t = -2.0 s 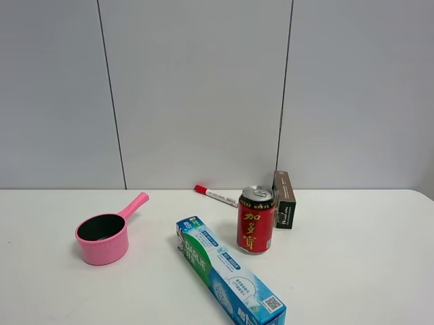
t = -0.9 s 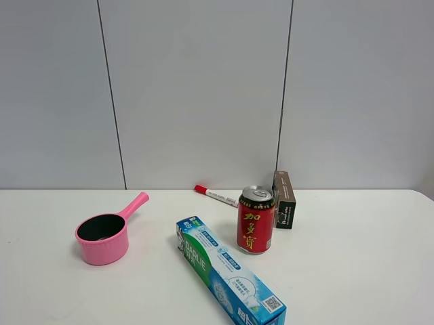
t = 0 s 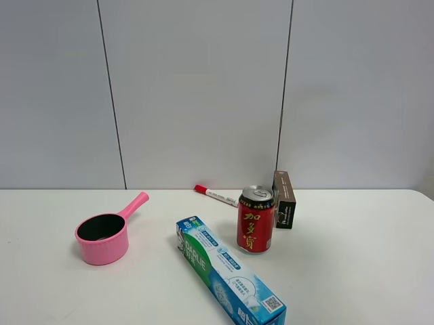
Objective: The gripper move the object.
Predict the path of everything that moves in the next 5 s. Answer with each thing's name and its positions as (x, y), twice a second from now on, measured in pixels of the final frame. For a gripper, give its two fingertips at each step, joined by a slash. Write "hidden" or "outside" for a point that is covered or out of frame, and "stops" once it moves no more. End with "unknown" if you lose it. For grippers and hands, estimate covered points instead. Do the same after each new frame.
black robot gripper: outside (335, 148)/(339, 145) (311, 209)/(315, 205) (290, 243)/(303, 234) (274, 240)/(308, 213) (265, 238)/(302, 209) (252, 228)/(287, 201) (243, 223)/(277, 195) (239, 224)/(274, 196) (234, 231)/(270, 203) (231, 232)/(267, 204)

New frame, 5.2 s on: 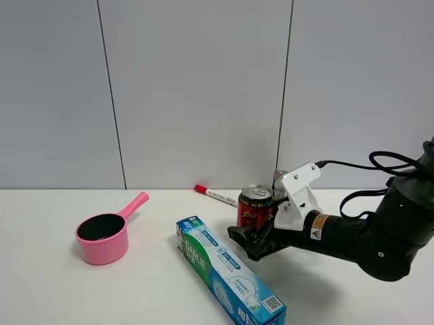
red drink can: (255, 218) (255, 218) (254, 218) (258, 205) (231, 128) (155, 68) (95, 108) (92, 167) (94, 189) (95, 203) (96, 207)
black robot gripper: (230, 232)/(267, 204) (226, 223)/(261, 199) (231, 223)/(258, 204) (234, 209)/(261, 192) (204, 131)/(230, 119) (121, 70)/(147, 62) (59, 115)/(82, 102) (59, 181)/(76, 162) (61, 205)/(76, 185) (61, 219)/(76, 198) (64, 225)/(78, 203)

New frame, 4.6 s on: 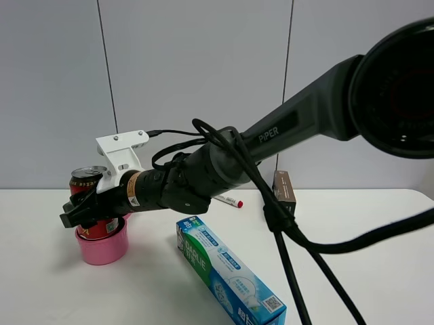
red drink can: (95, 204) (96, 207) (97, 209) (100, 214) (100, 222) stops
black robot gripper: (62, 220)/(76, 200) (64, 226)/(78, 204) (65, 226)/(80, 205) (69, 231)/(83, 210) (61, 216)/(71, 197) (67, 95)/(74, 75) outside (233, 54)/(237, 52) (332, 94)/(336, 90) outside outside

